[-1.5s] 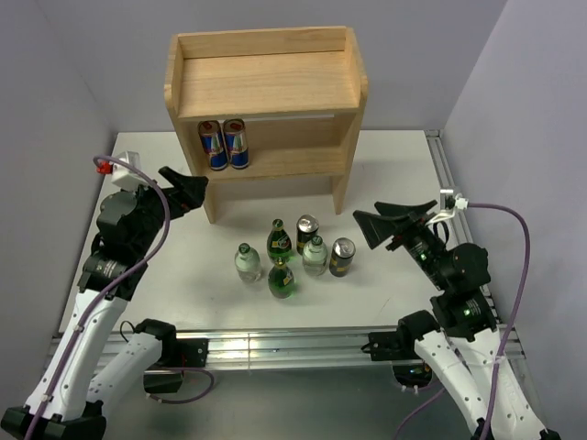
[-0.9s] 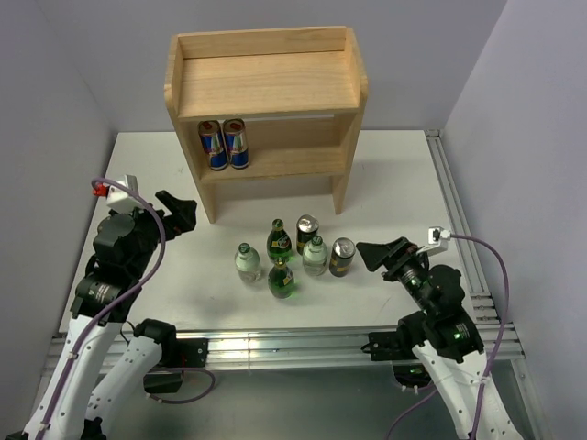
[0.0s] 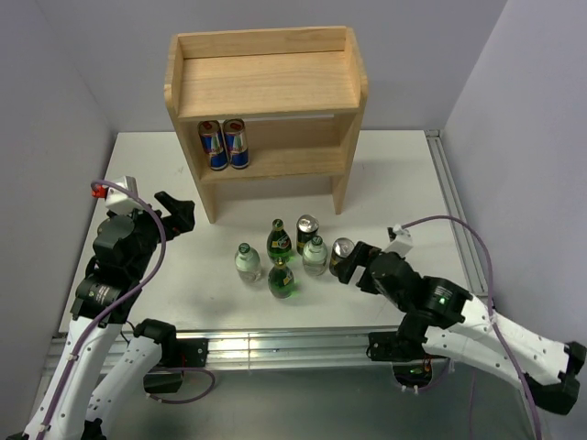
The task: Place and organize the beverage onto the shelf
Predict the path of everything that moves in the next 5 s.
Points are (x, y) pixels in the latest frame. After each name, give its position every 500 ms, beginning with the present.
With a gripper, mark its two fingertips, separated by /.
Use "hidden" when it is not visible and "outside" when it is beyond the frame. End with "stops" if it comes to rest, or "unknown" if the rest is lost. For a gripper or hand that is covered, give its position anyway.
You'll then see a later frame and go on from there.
black and yellow can: (341, 258) (341, 258) (341, 258) (341, 257) (342, 252) (340, 247) (351, 175) (317, 82) (332, 54) (326, 56) (326, 54)
robot's right gripper: (335, 267)/(362, 275) (327, 263)/(356, 270) (325, 256)/(356, 262) (324, 250)/(354, 256) (326, 252)/(353, 258) (330, 251)/(350, 255) (321, 188)/(345, 191) (284, 86)/(316, 83) (327, 60)/(357, 59) (310, 73)/(336, 72) (309, 70)/(338, 71)

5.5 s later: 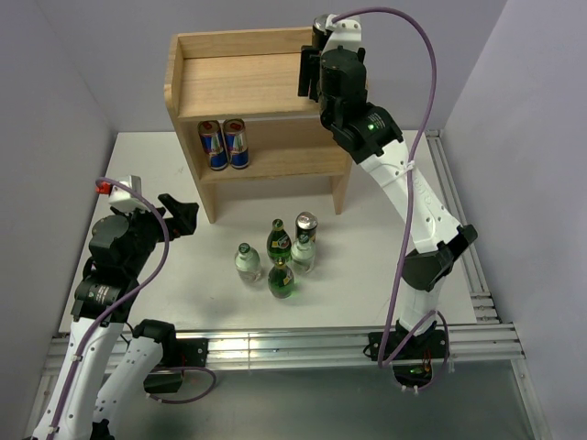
black and yellow can: (326, 53) (338, 57) stops
clear glass bottle: (304, 254) (304, 254) (304, 254) (304, 254) (304, 254) (304, 254) (304, 254) (304, 254) (304, 253) (308, 253) (311, 239)
green glass bottle: (281, 279) (281, 279) (281, 279) (281, 279) (281, 279) (280, 279) (276, 279) (272, 279) stops
robot's right gripper: (308, 71)/(339, 72) (319, 82)/(351, 84) (309, 85)/(349, 87) (312, 95)/(352, 97) (300, 185)/(338, 178) (304, 267)/(333, 260) (286, 266)/(314, 261) (286, 258)/(316, 256) (287, 254)/(316, 253) (293, 250)/(316, 251) (295, 247)/(321, 245)

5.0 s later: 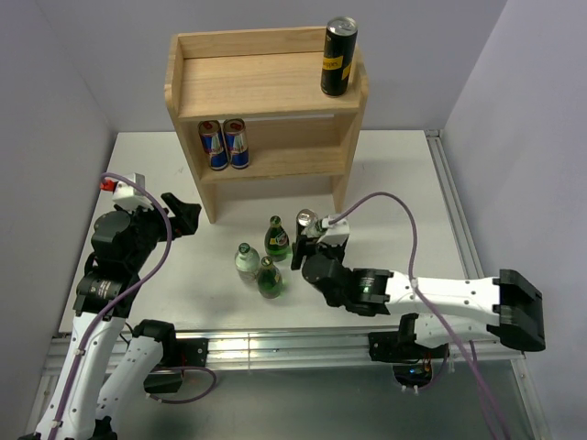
clear glass bottle: (311, 238) (316, 188) (324, 146) (323, 142) stops
robot's left gripper: (168, 209)/(199, 205) (166, 209)/(197, 205) (166, 209)/(197, 205) (166, 209)/(197, 205) (167, 209)/(198, 205) (167, 209)/(198, 205) (167, 209)/(198, 205) (166, 209)/(197, 205) (166, 209)/(197, 205) (166, 209)/(197, 205) (200, 218)/(227, 221)
robot's right gripper: (294, 243)/(320, 241) (286, 184)/(314, 182) (309, 150)/(336, 152) (310, 148)/(336, 150) (315, 141)/(340, 146) (316, 137)/(341, 144) (313, 136)/(341, 144) (309, 148)/(341, 155) (305, 151)/(337, 155) (304, 181)/(338, 180) (296, 263)/(324, 250)

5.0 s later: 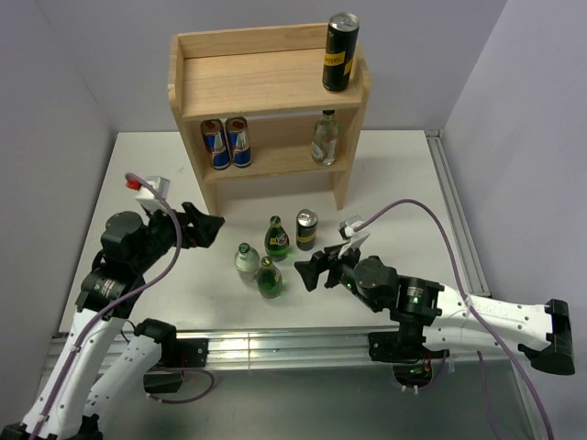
green glass bottle: (269, 278) (269, 278) (269, 278) (265, 276) (263, 275) (263, 275) (263, 275) (265, 273) (266, 267) (264, 264) (263, 260)
clear glass bottle: (248, 263) (248, 263) (248, 263) (246, 262) (245, 261) (245, 261) (245, 261) (245, 260) (242, 254) (240, 250) (238, 247)
robot's left gripper: (195, 215)/(223, 218) (226, 240)/(255, 242) (216, 232)/(248, 230) (204, 227)/(237, 228) (214, 237)/(246, 239) (237, 260)/(264, 269) (242, 281)/(271, 285) (253, 274)/(281, 276) (255, 271)/(283, 272) (253, 266)/(281, 266) (256, 261)/(279, 261)
robot's right gripper: (295, 262)/(323, 249) (297, 271)/(324, 258) (272, 311)/(297, 293) (252, 306)/(279, 289) (250, 294)/(279, 279) (271, 282)/(301, 270) (295, 271)/(326, 263) (300, 271)/(331, 264) (300, 272)/(332, 266) stops

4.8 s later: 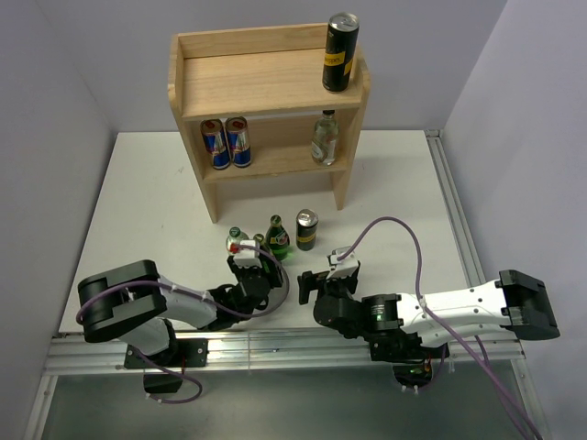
green glass bottle: (263, 258) (264, 258) (266, 236) (232, 133) (213, 49) (212, 47) (210, 49) (212, 53) (214, 56) stops
robot's left gripper: (256, 261)/(280, 261) (254, 272)/(279, 274) (256, 256)/(284, 260) (224, 155)/(259, 156) (201, 69)/(239, 68) (197, 73)/(230, 72) (199, 71)/(231, 68) (200, 72)/(237, 69) (200, 76)/(239, 74) (182, 85)/(223, 83) (176, 132)/(216, 131)
robot's right gripper: (299, 276)/(330, 269) (299, 275)/(330, 269) (301, 272)/(332, 266) (301, 271)/(333, 264) (303, 269)/(334, 263) stops

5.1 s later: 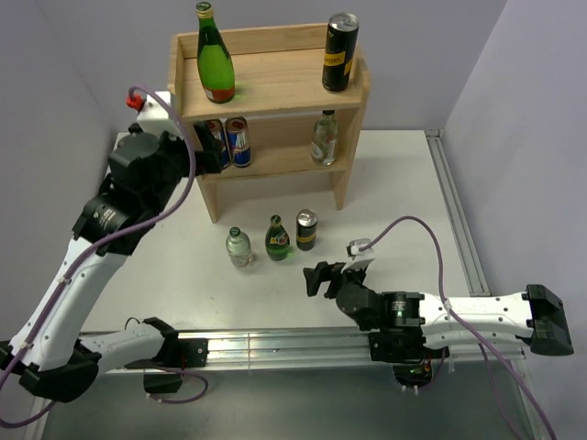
black and yellow can: (306, 230) (306, 230) (306, 230) (308, 227) (308, 224) (302, 164) (298, 88) (313, 65) (312, 64) (309, 64) (304, 61)
robot's left gripper: (181, 142)/(221, 142) (181, 191)/(219, 192) (184, 205)/(221, 208) (186, 207)/(222, 210) (184, 208)/(220, 210) stops
robot's right gripper: (305, 268)/(335, 264) (293, 252)/(322, 249) (290, 238)/(319, 236) (294, 231)/(315, 230) (297, 230)/(317, 229) (278, 177)/(304, 174) (275, 89)/(308, 86) (300, 77)/(330, 74) (296, 75)/(325, 73) (296, 76)/(324, 75) (287, 75)/(327, 75)

